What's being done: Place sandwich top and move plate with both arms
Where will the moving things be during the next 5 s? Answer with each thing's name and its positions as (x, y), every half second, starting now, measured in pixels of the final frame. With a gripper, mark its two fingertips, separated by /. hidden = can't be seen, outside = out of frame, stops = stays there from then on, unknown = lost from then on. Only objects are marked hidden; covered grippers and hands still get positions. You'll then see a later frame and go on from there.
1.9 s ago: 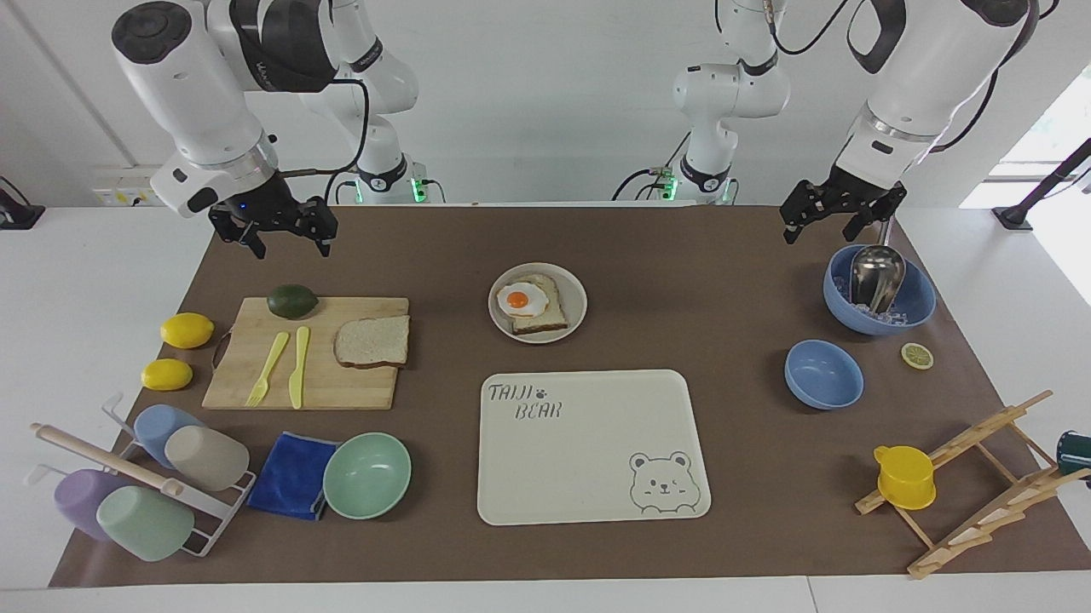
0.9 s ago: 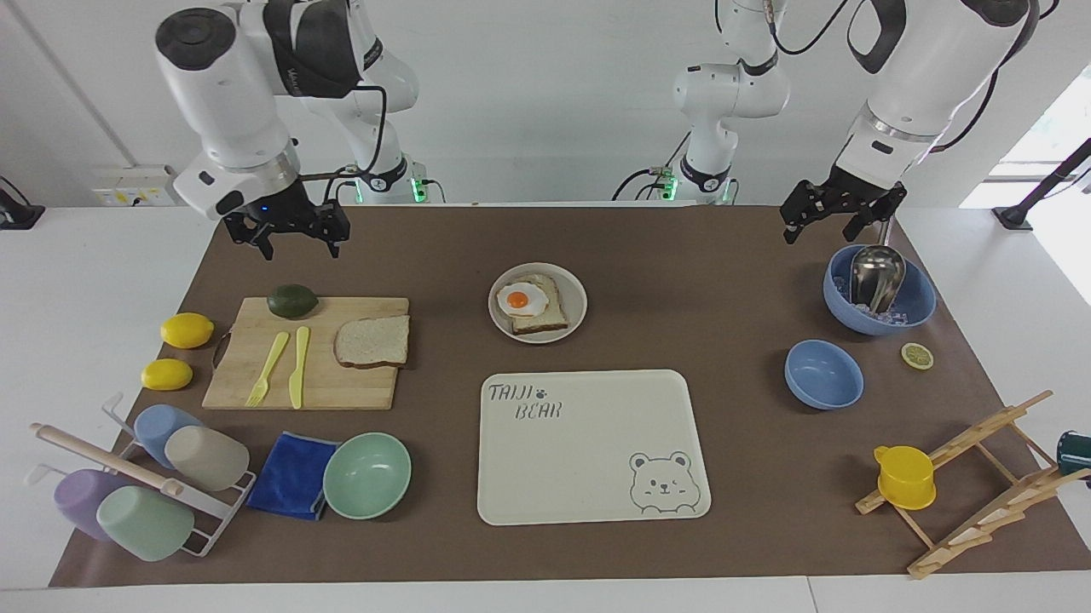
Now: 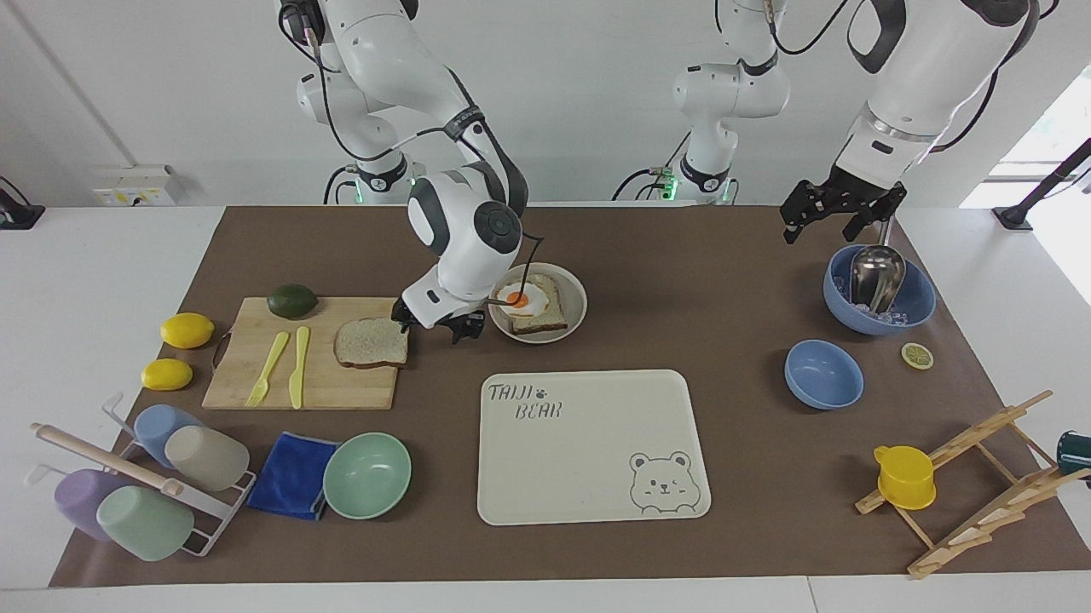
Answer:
white bread slice: (372, 342) (372, 342) (372, 342) (371, 342) (368, 342) (371, 333) (400, 283) (446, 268) (488, 273) (516, 279) (522, 284)
robot's right gripper: (405, 329)/(452, 339) (396, 335)/(439, 345) (386, 336)/(421, 345) (384, 335)/(416, 343) (394, 337)/(402, 339) (403, 313)/(408, 314) (418, 265)/(423, 266) (480, 256)/(485, 257) (519, 256)/(524, 257) (526, 261)/(531, 261) (533, 267)/(538, 267)

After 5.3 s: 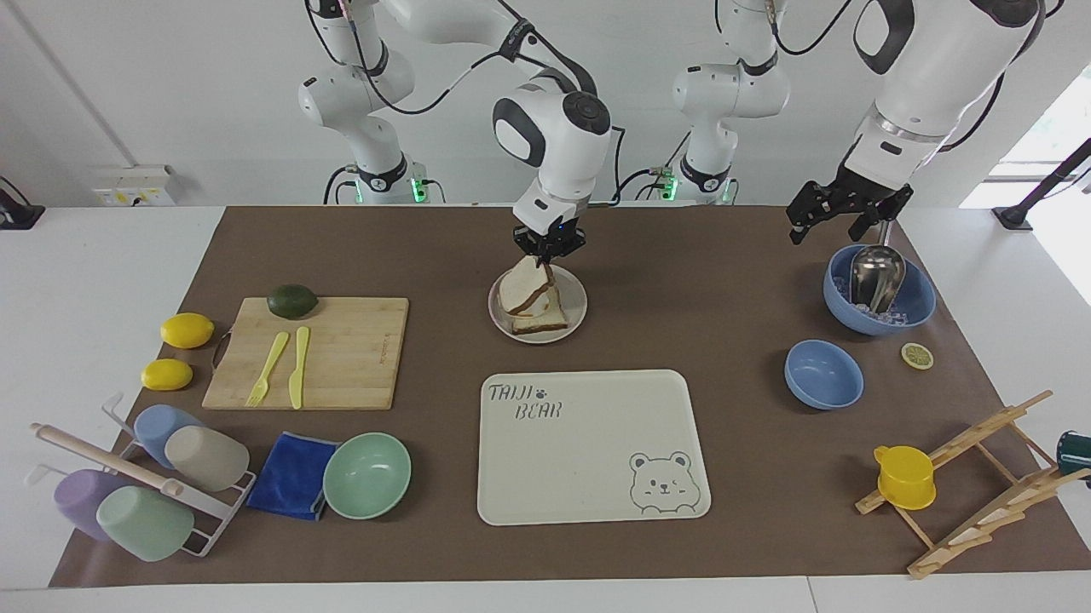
robot's left gripper: (799, 239)/(854, 235) (799, 239)/(854, 235) (800, 239)/(854, 235) (802, 239)/(856, 235) (791, 241)/(843, 237) (696, 256)/(745, 255) (621, 282)/(666, 280) (589, 292)/(632, 293) (577, 287)/(615, 288) (569, 285)/(602, 287) (570, 290)/(596, 291)
robot's right gripper: (539, 265)/(543, 265) (541, 275)/(545, 275) (542, 278)/(556, 278) (533, 275)/(574, 273) (473, 285)/(523, 287) (369, 263)/(423, 268) (293, 248)/(350, 249) (260, 243)/(315, 248) (246, 235)/(303, 239) (237, 245)/(295, 246) (240, 246)/(298, 246)

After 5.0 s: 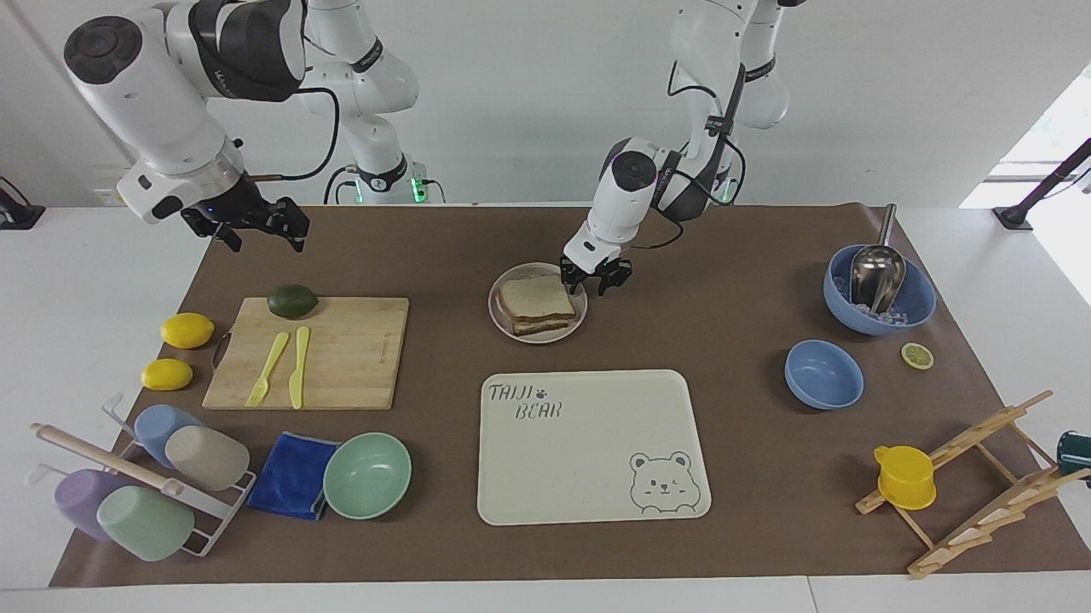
white bread slice: (535, 300) (535, 300) (534, 297) (537, 299) (554, 303) (590, 374) (595, 423) (591, 433) stops
round white plate: (537, 303) (537, 303) (536, 302) (539, 304) (557, 307) (592, 375) (597, 425) (592, 435) stops
white bread slice: (537, 305) (537, 305) (536, 304) (539, 305) (557, 311) (591, 380) (594, 429) (590, 439) stops
robot's left gripper: (570, 290)/(597, 291) (573, 292)/(588, 293) (576, 295)/(579, 295) (582, 298)/(583, 298) (621, 299)/(623, 298) (650, 350)/(652, 349) (650, 413)/(653, 412) (638, 415)/(640, 415) (638, 413)/(642, 412) (641, 416)/(677, 409) (737, 372)/(784, 361)

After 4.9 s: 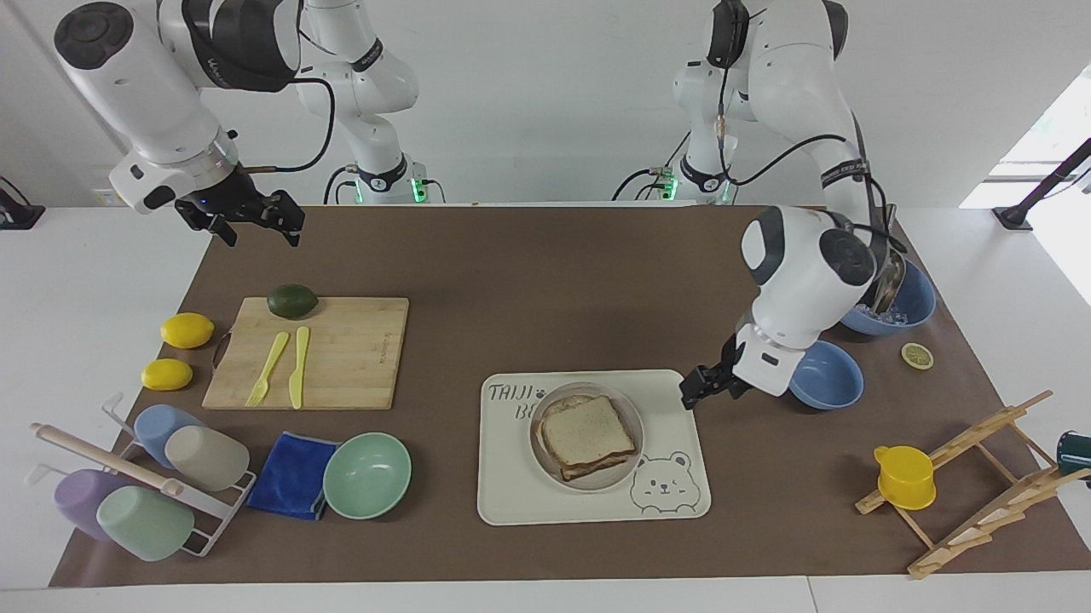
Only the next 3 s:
robot's left gripper: (716, 389)/(761, 378) (789, 295)/(842, 289) (804, 228)/(858, 225) (790, 241)/(845, 240) (789, 230)/(843, 229) (788, 221)/(843, 221) (787, 221)/(843, 221)

